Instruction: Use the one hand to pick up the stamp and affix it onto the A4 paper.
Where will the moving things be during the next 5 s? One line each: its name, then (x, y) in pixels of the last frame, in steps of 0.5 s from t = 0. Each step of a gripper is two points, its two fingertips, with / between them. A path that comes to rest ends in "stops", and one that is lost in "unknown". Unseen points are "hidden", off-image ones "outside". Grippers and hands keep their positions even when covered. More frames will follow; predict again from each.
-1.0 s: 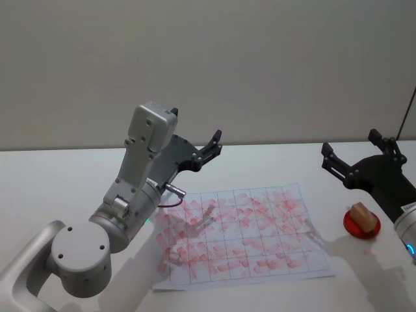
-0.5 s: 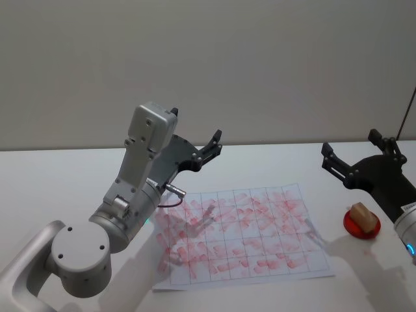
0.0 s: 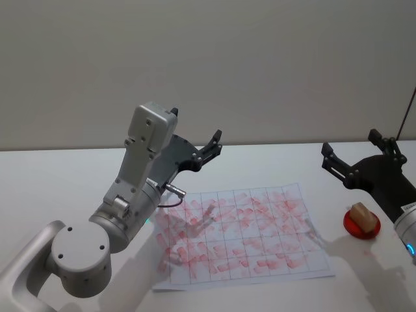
wooden block stamp: (363, 217) (363, 217) (363, 217) (363, 217) (363, 217) (363, 217) (363, 217) (363, 212) (358, 198) (333, 171) (301, 177)
robot's right gripper: (325, 149)/(368, 136) (333, 159)/(377, 147) (347, 192)/(391, 183) (352, 214)/(394, 206) (350, 223)/(391, 215) (346, 226)/(383, 217) (353, 225)/(373, 220) (358, 224)/(367, 222) (355, 206)/(363, 204) (329, 178)/(338, 175) (296, 186)/(303, 183)

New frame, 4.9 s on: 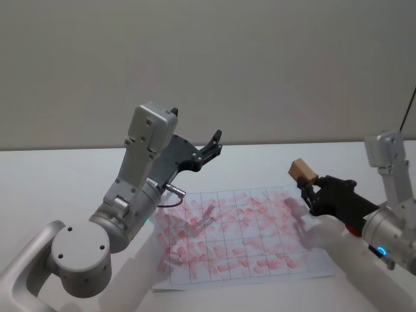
wooden block stamp: (303, 173) (292, 194) (290, 208) (289, 211) (293, 195) (322, 184) (348, 178) (364, 192) (376, 204) (374, 208) (371, 212)
robot's right gripper: (300, 182)/(307, 179) (289, 203)/(296, 199) (288, 217)/(295, 214) (286, 221)/(293, 218) (290, 205)/(297, 202) (313, 174)/(321, 170) (345, 190)/(354, 187) (364, 205)/(373, 202) (371, 213)/(380, 211) (366, 215)/(375, 213) (359, 216)/(375, 211)

